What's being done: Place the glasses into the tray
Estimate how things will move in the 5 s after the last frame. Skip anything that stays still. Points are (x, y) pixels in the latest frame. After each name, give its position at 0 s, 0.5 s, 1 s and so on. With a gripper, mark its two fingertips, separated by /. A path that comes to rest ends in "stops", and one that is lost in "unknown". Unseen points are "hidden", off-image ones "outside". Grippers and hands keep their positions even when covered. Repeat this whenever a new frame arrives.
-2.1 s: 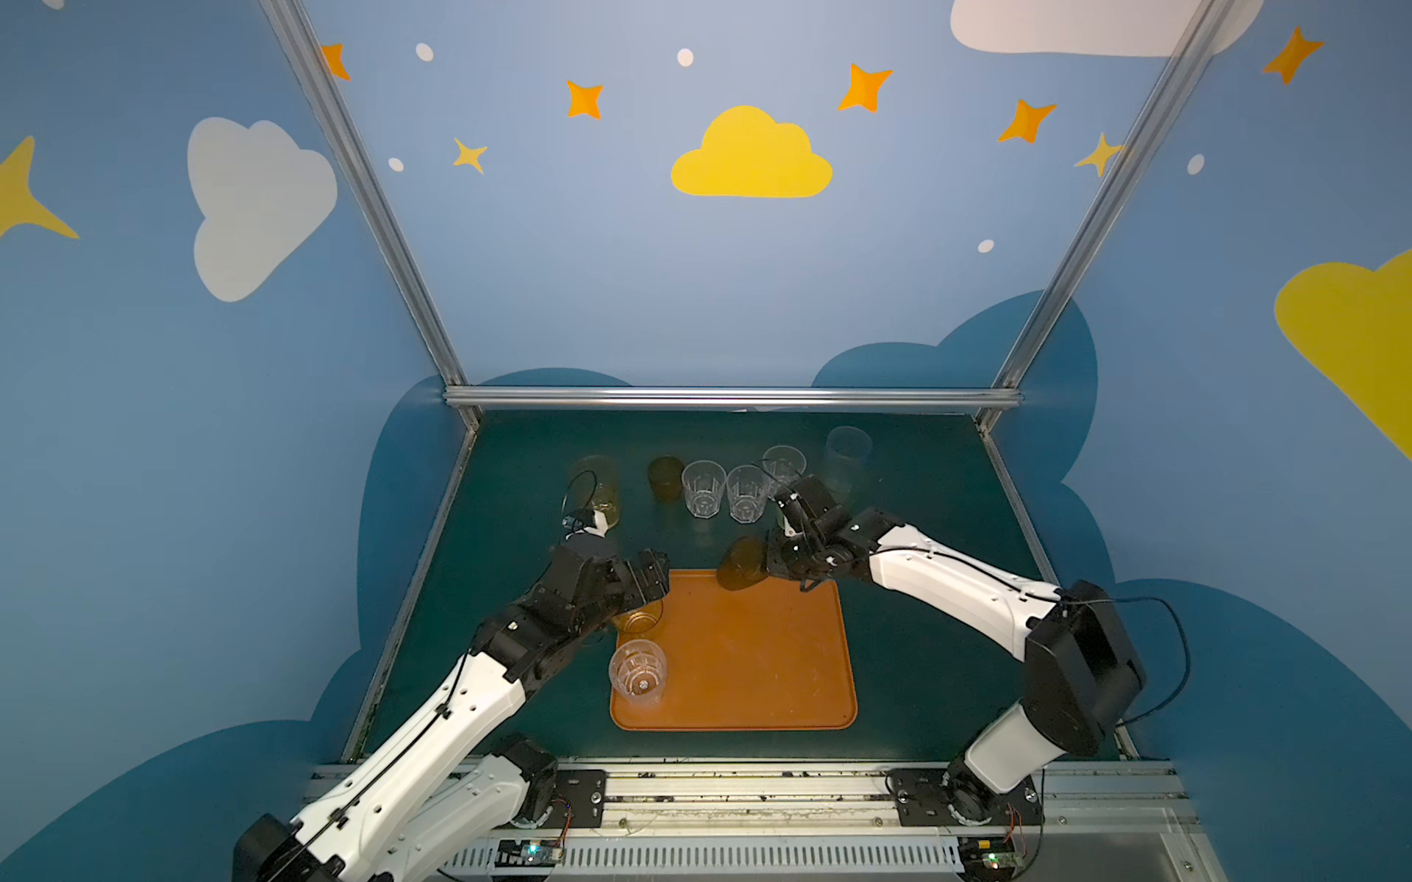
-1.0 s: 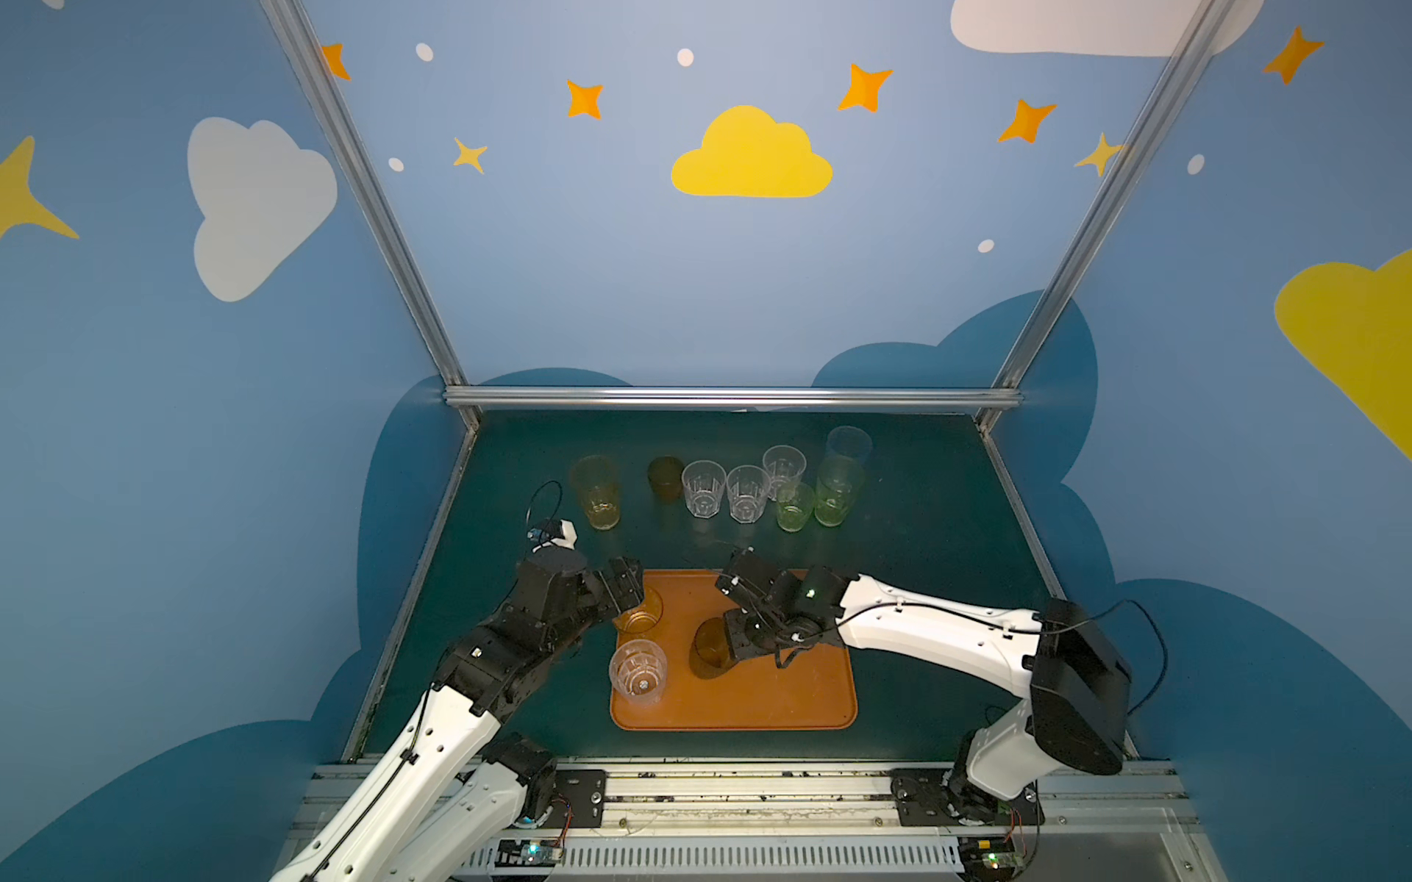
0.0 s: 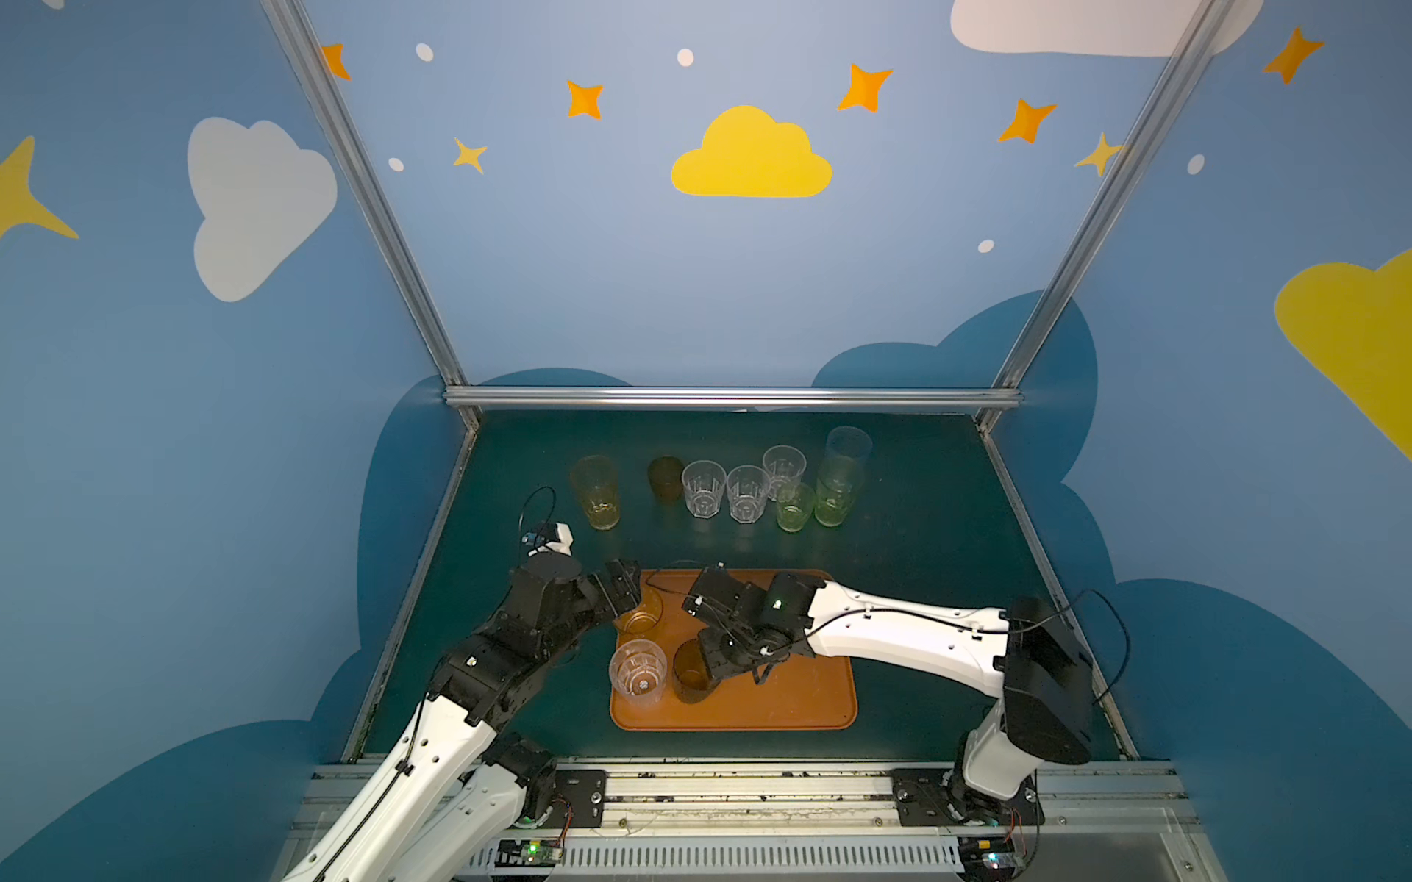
robot's left gripper: (586, 582)/(639, 567) (586, 582)/(639, 567) (585, 582)/(638, 567) (586, 582)/(638, 567) (593, 584)/(646, 569) (623, 544)/(675, 529) (656, 501)/(680, 494) (653, 483)/(668, 478) (646, 479)/(656, 476) stops
robot's right gripper: (717, 661)/(717, 661) (713, 663)/(721, 660) (705, 665)/(713, 662) (704, 662)/(727, 656) (716, 637)/(761, 628) (746, 610)/(789, 605) (784, 608)/(826, 602) (801, 613)/(843, 607) stops

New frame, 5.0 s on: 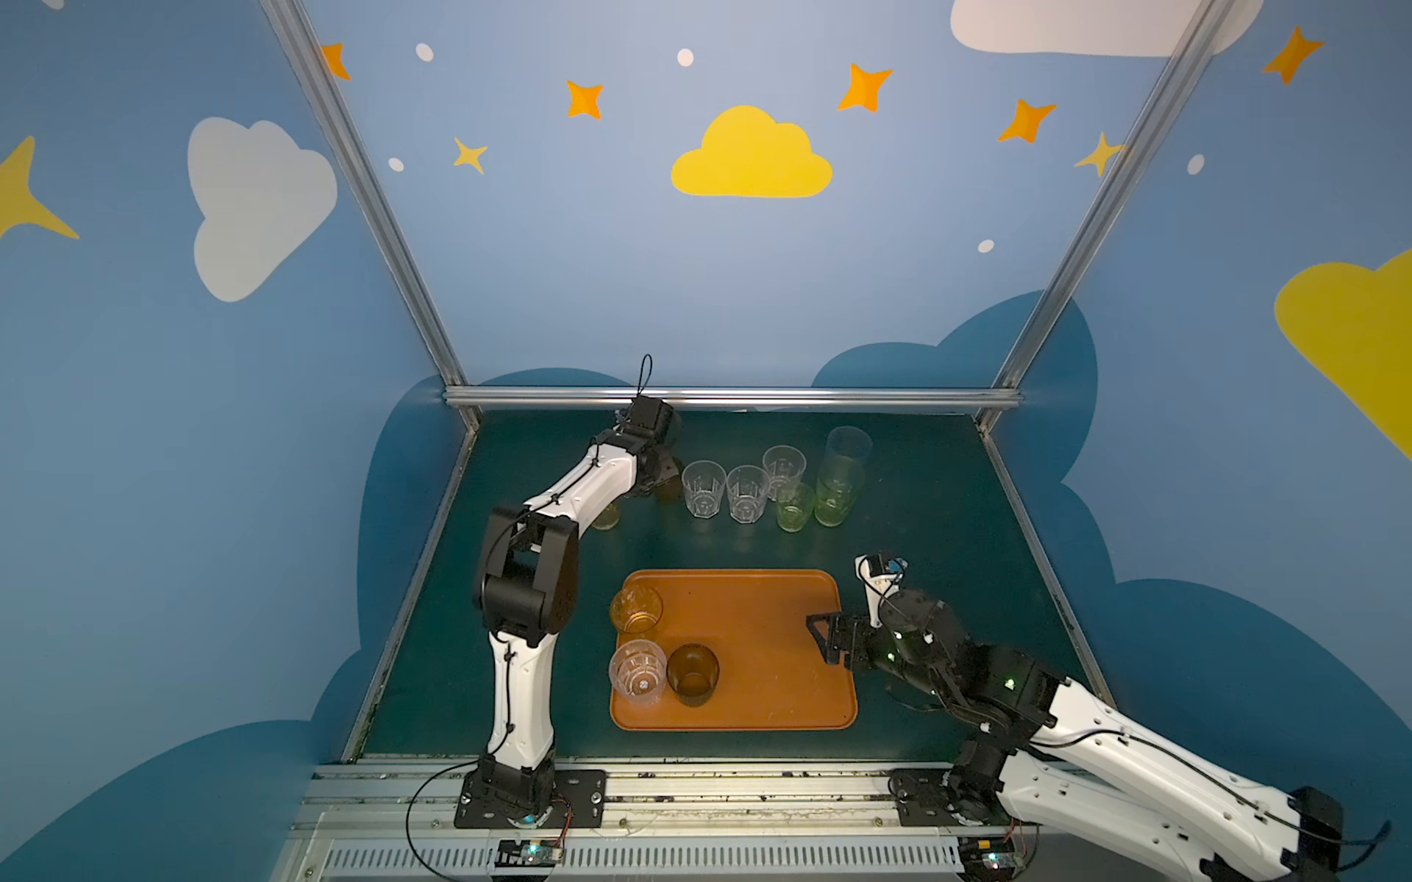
short brown glass: (666, 478) (666, 478) (666, 478) (666, 474) (666, 470) (666, 465) (664, 450) (661, 452) (669, 458) (686, 491) (698, 536)
robot's left gripper: (647, 472)/(655, 470) (648, 469)/(655, 467) (649, 475)/(654, 473) (650, 473)/(652, 472) (651, 469)/(652, 468) (649, 464)/(650, 464) (641, 447)/(641, 447) (641, 452)/(642, 452) (645, 459)/(645, 459) (655, 486)/(656, 486) (673, 536)/(674, 536)

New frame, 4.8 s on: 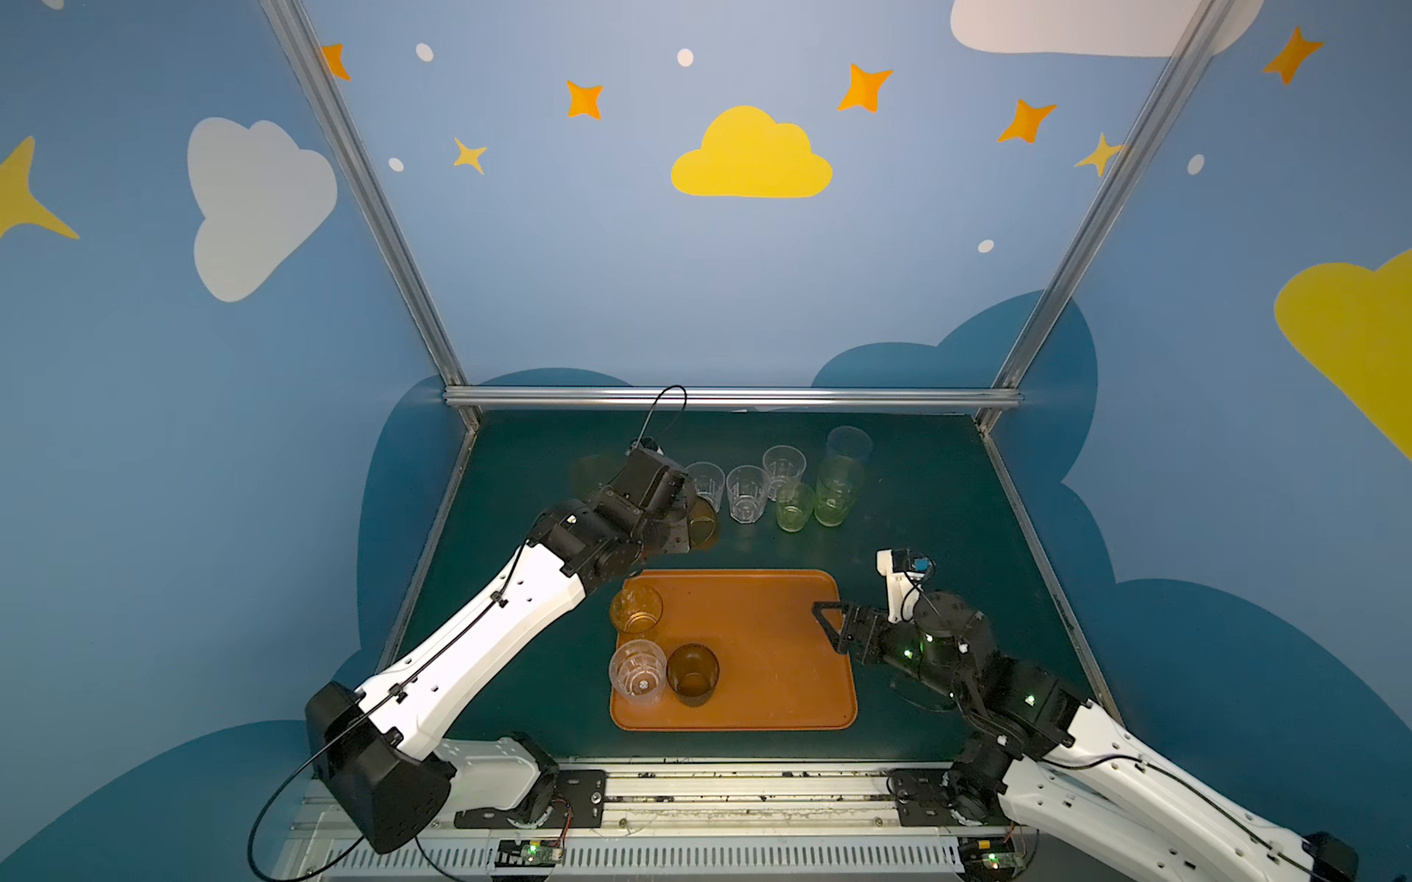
short brown glass: (697, 523) (699, 556) (698, 582) (697, 600) (697, 612) stops
robot's left gripper: (671, 518)/(672, 518) (676, 553)/(676, 553) (678, 574)/(679, 574) (675, 594)/(676, 595) (679, 601)/(680, 602) (677, 607)/(678, 607) (677, 609)/(680, 610) (673, 611)/(686, 614) (673, 592)/(701, 599) (657, 530)/(717, 542) (640, 536)/(700, 541)
robot's right gripper: (815, 605)/(850, 606) (813, 602)/(848, 604) (809, 601)/(845, 603) (808, 601)/(845, 604) (810, 603)/(846, 607) (811, 602)/(847, 607) (812, 601)/(848, 606) (813, 600)/(849, 606) (814, 599)/(850, 606) (815, 580)/(853, 593) (815, 534)/(851, 555)

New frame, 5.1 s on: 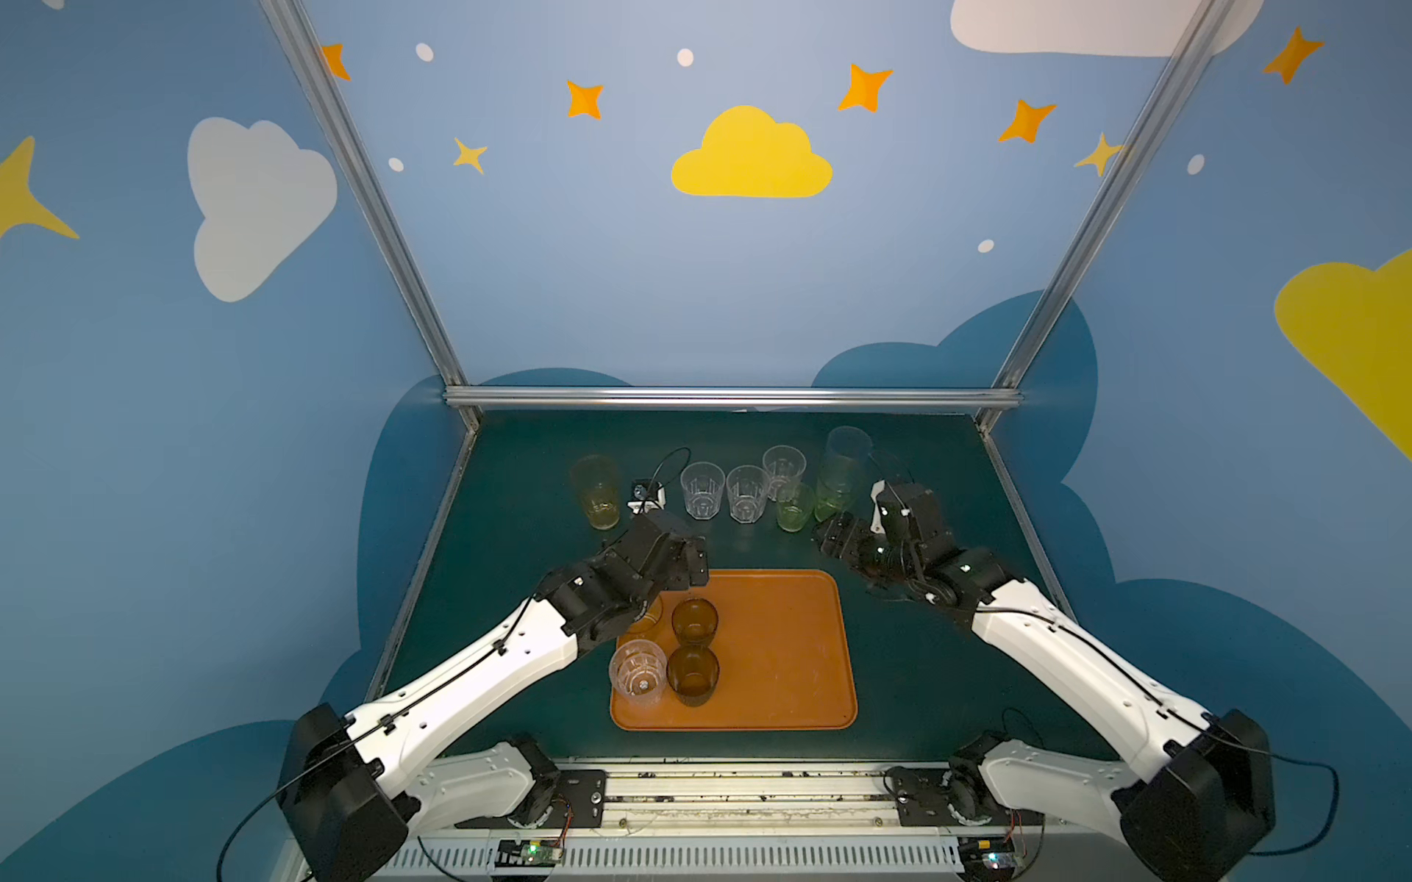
robot's right gripper: (813, 529)/(849, 550) (806, 510)/(841, 532) (794, 503)/(827, 526) (797, 504)/(818, 521) (801, 505)/(811, 514) (801, 507)/(808, 515) stops

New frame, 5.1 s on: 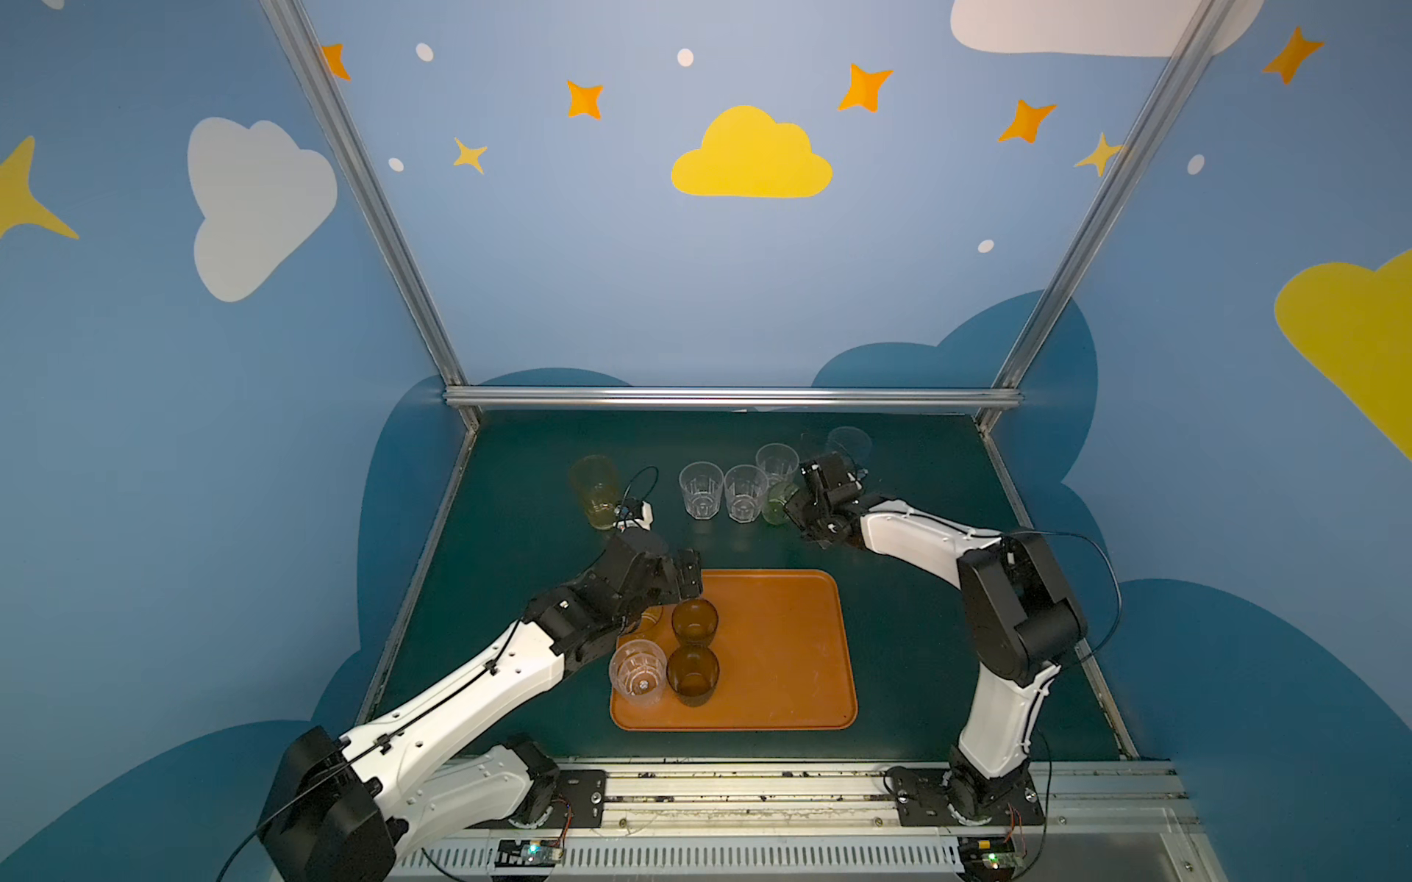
short green glass: (779, 505) (779, 505) (781, 494) (783, 494) (785, 510) (787, 542) (798, 584) (784, 622) (775, 643) (763, 658) (752, 670)
robot's left gripper: (644, 558)/(700, 558) (644, 558)/(700, 558) (646, 559)/(701, 558) (646, 559)/(701, 558) (646, 561)/(701, 558) (644, 567)/(697, 564) (632, 588)/(684, 585) (624, 602)/(677, 599) stops
robot's right gripper: (795, 511)/(797, 513) (796, 514)/(797, 515) (801, 504)/(802, 505) (806, 499)/(807, 500) (810, 522)/(811, 523) (814, 545)/(814, 545) (822, 587)/(822, 587) (809, 620)/(809, 620) (796, 642)/(796, 642) (784, 665)/(784, 665) (769, 673)/(769, 673)

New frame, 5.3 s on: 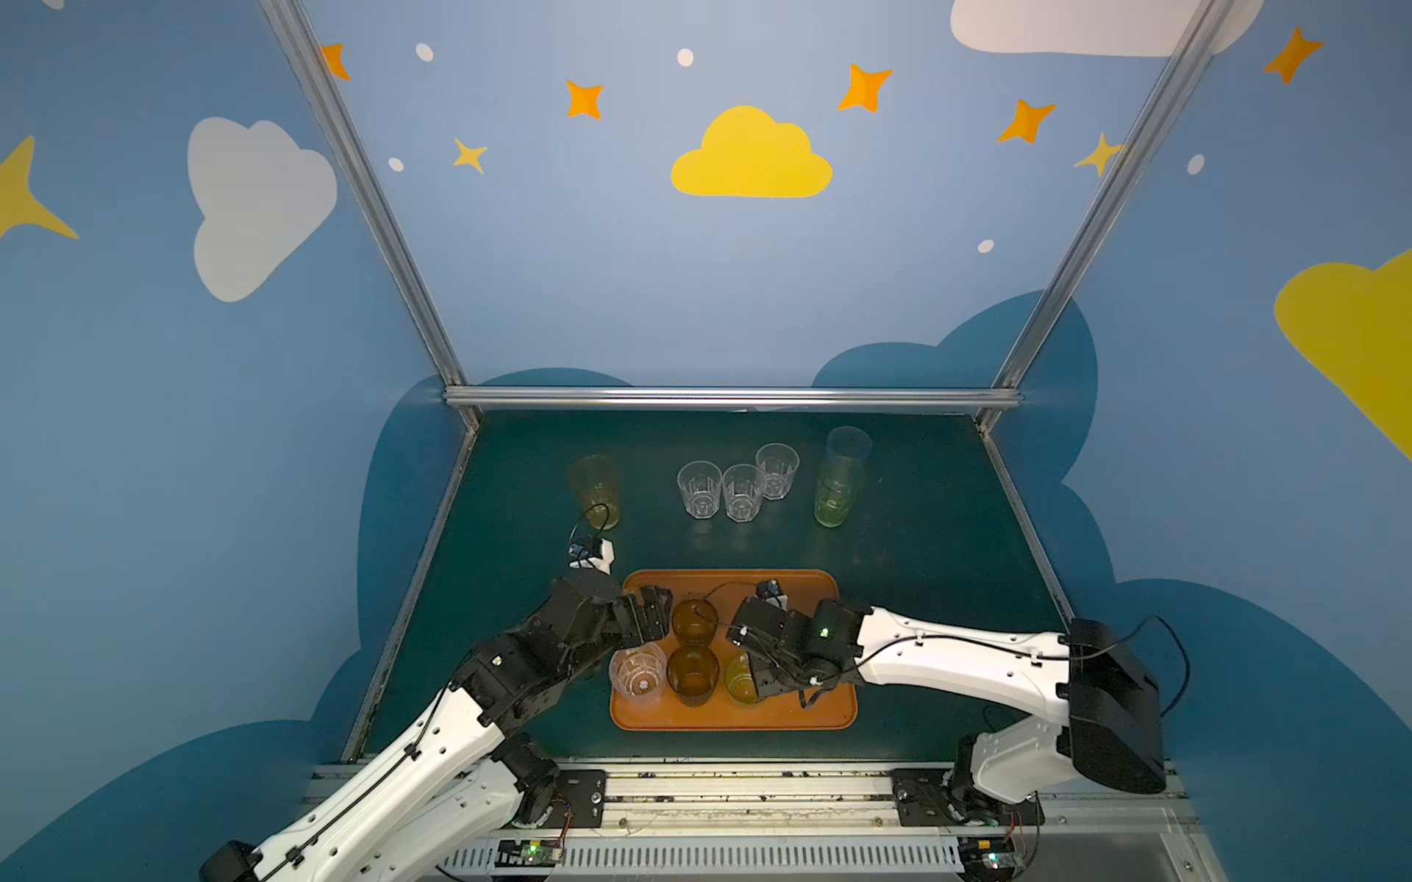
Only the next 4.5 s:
robot's left gripper: (616, 601)/(671, 597) (608, 591)/(665, 587) (616, 571)/(674, 564) (626, 541)/(681, 529) (653, 514)/(705, 502) (658, 500)/(692, 494) (649, 498)/(678, 492) (648, 493)/(672, 488) (660, 492)/(682, 487) (668, 488)/(686, 484)
robot's right gripper: (759, 674)/(780, 669) (771, 612)/(818, 610) (777, 574)/(822, 573) (793, 582)/(836, 583) (801, 591)/(842, 593) (813, 601)/(852, 602) stops

